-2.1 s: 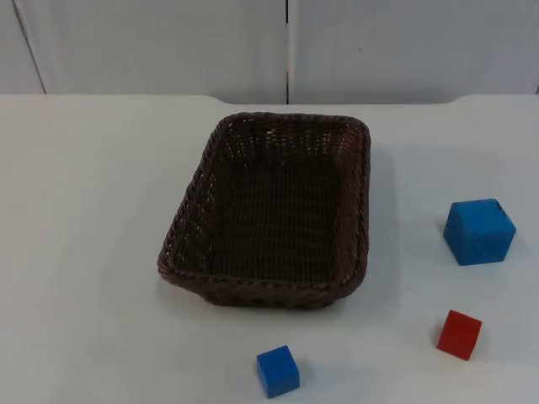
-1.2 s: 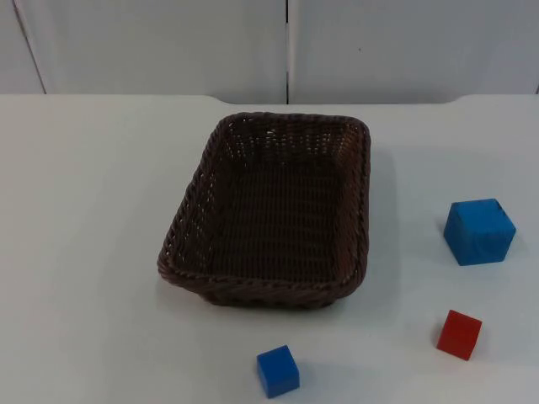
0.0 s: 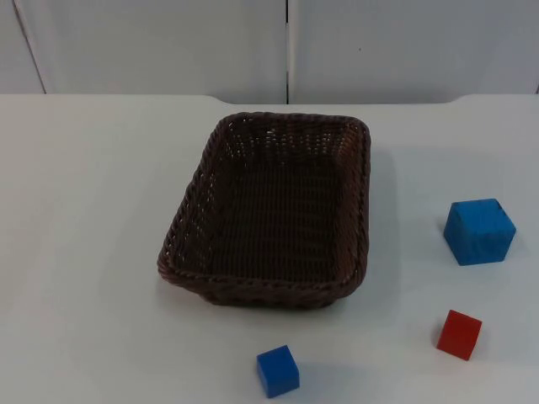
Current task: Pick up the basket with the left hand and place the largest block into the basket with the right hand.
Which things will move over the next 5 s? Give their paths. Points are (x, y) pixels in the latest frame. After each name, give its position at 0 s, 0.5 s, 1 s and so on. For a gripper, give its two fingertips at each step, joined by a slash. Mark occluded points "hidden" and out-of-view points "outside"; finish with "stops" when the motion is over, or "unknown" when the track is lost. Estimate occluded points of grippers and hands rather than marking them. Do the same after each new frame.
dark brown wicker basket: (270, 210) (270, 210) (270, 210) (270, 210) (270, 210) (270, 210) (270, 210) (270, 209) (264, 188) (250, 115) (243, 112)
robot's left gripper: outside outside/(30, 17) (53, 64)/(132, 53) (91, 107)/(160, 99) (116, 156)/(179, 151) (163, 179)/(222, 178) (194, 203)/(251, 202) (208, 211)/(242, 210) (214, 175)/(222, 173) (192, 110)/(200, 107) (191, 105)/(199, 101)

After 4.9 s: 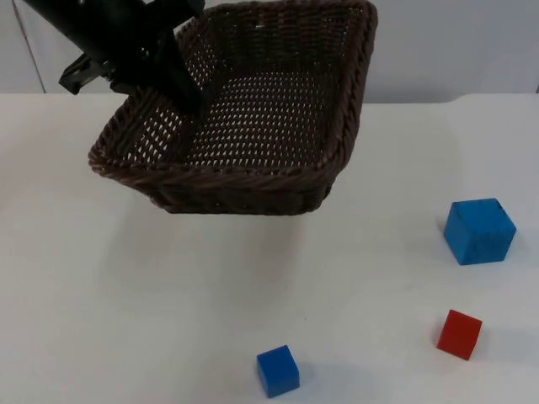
dark brown wicker basket: (245, 109) (237, 120) (210, 182) (183, 244) (177, 254) (175, 252) (174, 250) (174, 250) (174, 249) (174, 248) (174, 245)
robot's left gripper: (191, 108)/(200, 103) (180, 122)/(189, 118) (132, 174)/(142, 170) (113, 236)/(124, 233) (113, 232)/(124, 229) (113, 230)/(124, 226) stops
robot's right gripper: outside outside outside outside outside outside outside outside outside (505, 115)/outside (456, 173)/(534, 171)

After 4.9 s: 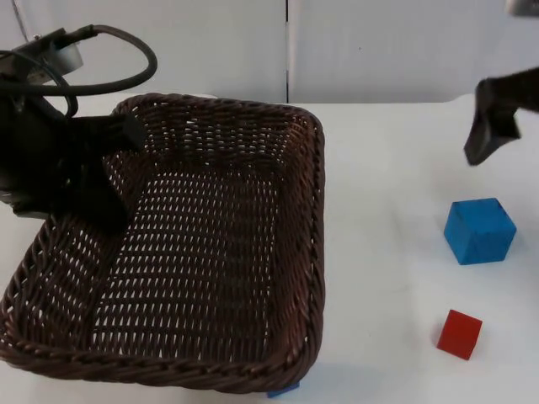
large blue cube: (479, 231) (479, 231) (479, 231) (482, 222) (496, 177) hidden hidden hidden (500, 34) (405, 29) (344, 96)
robot's right gripper: (464, 164)/outside (433, 211)/(505, 210) (422, 238)/(491, 237) (435, 238)/(477, 237) (444, 200)/(482, 201) (509, 65)/outside outside outside (495, 40)/(535, 37) (337, 39)/(377, 27) (212, 126)/(250, 108)

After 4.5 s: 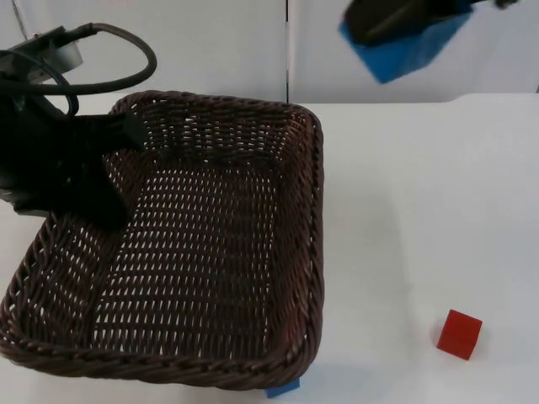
dark brown wicker basket: (173, 243) (173, 245) (173, 246) (172, 244) (172, 245) (172, 247) (200, 190) (297, 177) (312, 181) stops
large blue cube: (405, 29) (344, 96) (282, 163) (248, 205) (248, 208) (248, 209) (266, 162) (344, 152) (341, 155) (335, 157) (334, 158)
robot's left gripper: (112, 224)/(124, 220) (112, 223)/(124, 220) (112, 223)/(124, 220) (112, 223)/(123, 220) (112, 223)/(123, 220) (112, 223)/(123, 220) (142, 180)/(152, 177) (237, 175)/(246, 172) (251, 187)/(259, 183) (246, 178)/(254, 174) (220, 176)/(277, 147)
robot's right gripper: (337, 39)/(377, 27) (212, 126)/(250, 108) (210, 181)/(245, 161) (198, 182)/(249, 154) (235, 157)/(284, 123) (329, 150)/(380, 110) (346, 111)/(401, 75) (341, 99)/(398, 66) (340, 98)/(398, 66) (342, 102)/(400, 69) (346, 110)/(403, 77)

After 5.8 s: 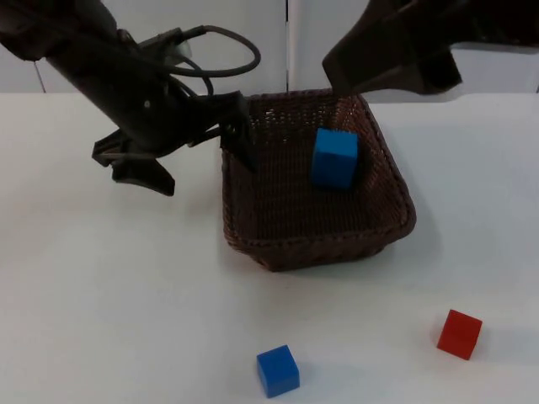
robot's left gripper: (185, 188)/(250, 168) (150, 194)/(221, 176) (86, 166)/(169, 152) (3, 42)/(101, 25) outside outside stops
robot's right gripper: (334, 79)/(393, 47) outside outside outside stops

